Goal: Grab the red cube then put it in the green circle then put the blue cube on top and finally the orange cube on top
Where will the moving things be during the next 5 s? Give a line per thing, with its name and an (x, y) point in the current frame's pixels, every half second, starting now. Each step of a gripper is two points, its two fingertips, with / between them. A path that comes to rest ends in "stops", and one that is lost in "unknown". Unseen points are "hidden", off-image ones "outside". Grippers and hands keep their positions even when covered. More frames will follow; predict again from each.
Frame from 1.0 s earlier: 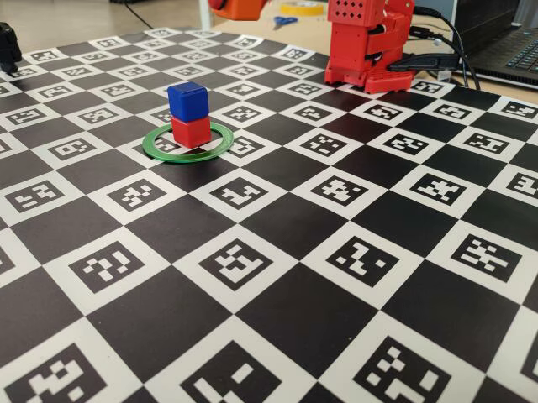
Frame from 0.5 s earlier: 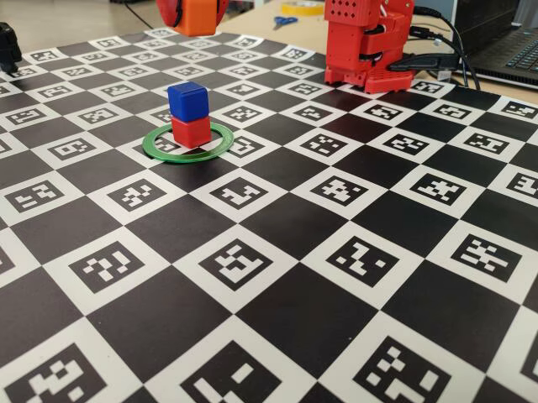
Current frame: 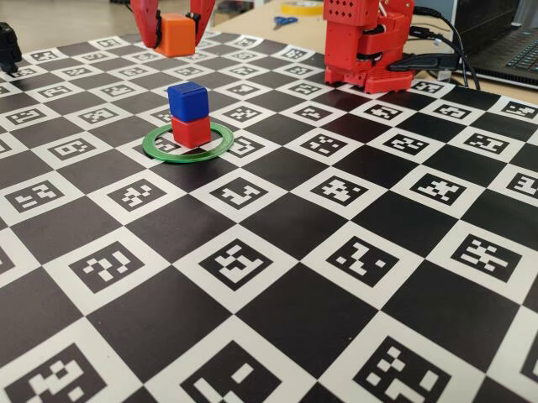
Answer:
orange cube: (176, 35) (183, 67) (181, 71) (184, 70) stops
red robot gripper: (151, 47)/(196, 45) (161, 81)/(201, 76) (158, 83)/(198, 79) (161, 84)/(202, 78) (147, 78)/(206, 73) (133, 72)/(211, 68) (129, 28)/(212, 34) outside (236, 31)/(240, 32) (268, 82)/(272, 82) (293, 103)/(297, 103)

